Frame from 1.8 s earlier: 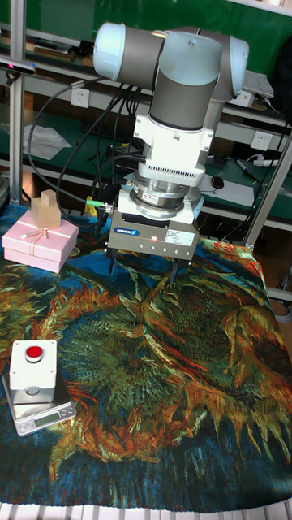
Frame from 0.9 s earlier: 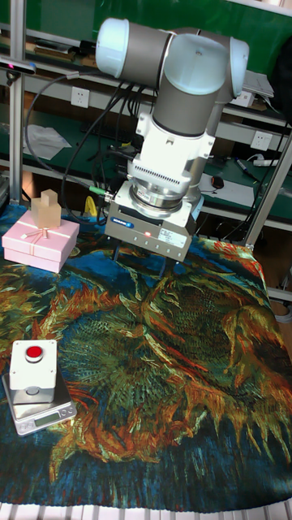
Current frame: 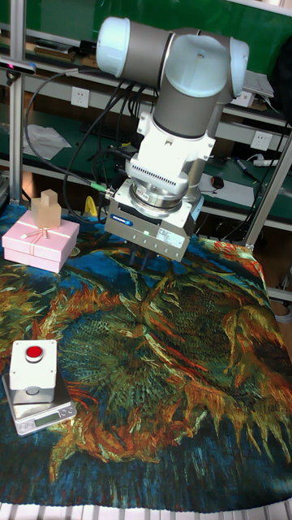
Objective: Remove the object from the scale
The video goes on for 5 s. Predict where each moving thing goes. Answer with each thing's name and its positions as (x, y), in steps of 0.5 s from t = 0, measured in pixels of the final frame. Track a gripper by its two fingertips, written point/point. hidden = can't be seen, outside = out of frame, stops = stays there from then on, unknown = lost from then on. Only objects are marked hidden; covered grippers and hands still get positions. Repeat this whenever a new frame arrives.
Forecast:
two-finger gripper: (131, 265)/(143, 270) (134, 268)/(138, 270) (132, 269)/(137, 270) (127, 270)/(132, 271) (107, 269)/(113, 271) (97, 270)/(104, 272) (94, 273)/(101, 275) (93, 274)/(99, 275) (96, 270)/(102, 272) (98, 265)/(104, 268) (97, 272)/(103, 275)

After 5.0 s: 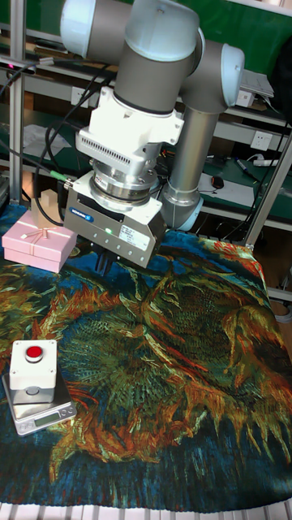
two-finger gripper: (97, 272)/(103, 275) (98, 276)/(104, 278) (99, 279)/(105, 281) (81, 282)/(87, 284) (63, 284)/(70, 286) (45, 288)/(52, 289) (27, 293)/(34, 294) (24, 301)/(31, 302) (24, 310)/(31, 311) (25, 319)/(32, 321) (27, 315)/(34, 316)

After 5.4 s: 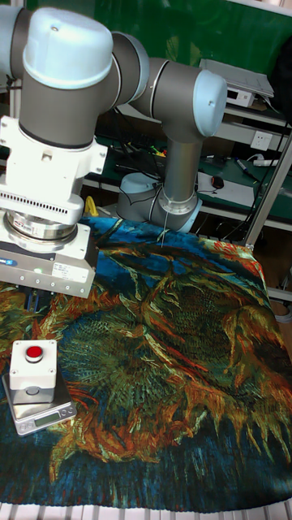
two-finger gripper: (28, 311)/(35, 312) (31, 314)/(37, 314) (31, 322)/(38, 323) (30, 339)/(37, 340) (28, 346)/(41, 348) (24, 353)/(48, 355) (20, 358)/(56, 359) (14, 359)/(63, 358) (9, 362)/(67, 359) (8, 366)/(65, 363) (7, 369)/(63, 368)

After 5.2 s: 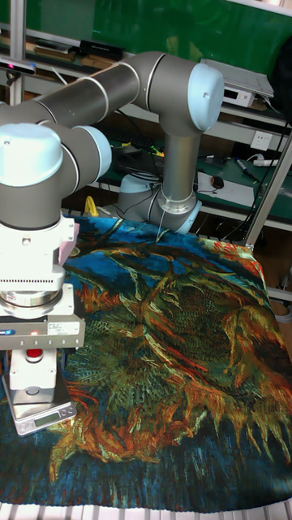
two-finger gripper: (6, 371)/(63, 370) (1, 371)/(71, 368) (1, 372)/(70, 370) (1, 374)/(69, 372) (1, 375)/(68, 373) (4, 376)/(65, 375) (8, 377)/(63, 376) (9, 377)/(60, 377) stops

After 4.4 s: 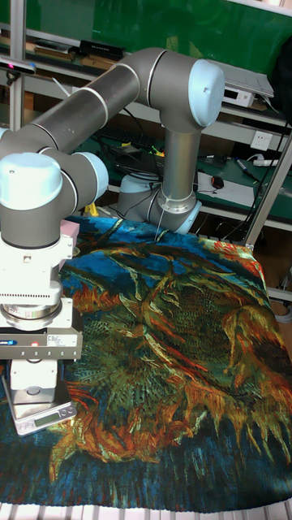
white box with red button: (34, 371) (34, 371) (34, 371) (33, 371) (32, 369) (32, 365) (33, 362) (44, 359) (54, 355) (79, 356) (104, 357)
two-finger gripper: (9, 377)/(59, 377) (9, 378)/(59, 377) (9, 378)/(58, 378) (8, 378)/(58, 378) (8, 374)/(57, 375) (7, 371)/(56, 372) (9, 367)/(58, 369) (19, 363)/(68, 366) (30, 359)/(79, 362) (55, 359)/(103, 364) (81, 359)/(128, 365)

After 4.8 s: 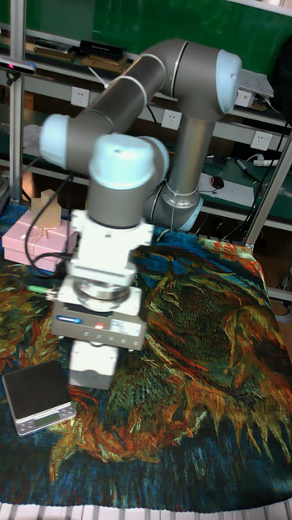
white box with red button: (94, 356) (121, 357) (148, 358) (148, 366) (149, 376) (144, 383) (142, 385) (140, 386) (141, 387) (142, 388) (143, 389)
two-finger gripper: (70, 359)/(117, 365) (97, 359)/(144, 366) (125, 360)/(171, 367) (126, 367)/(171, 375) (126, 377)/(171, 384) (122, 382)/(166, 390) (120, 384)/(164, 393) (119, 386)/(163, 394) (119, 387)/(163, 395) (120, 388)/(164, 395) (121, 390)/(165, 395)

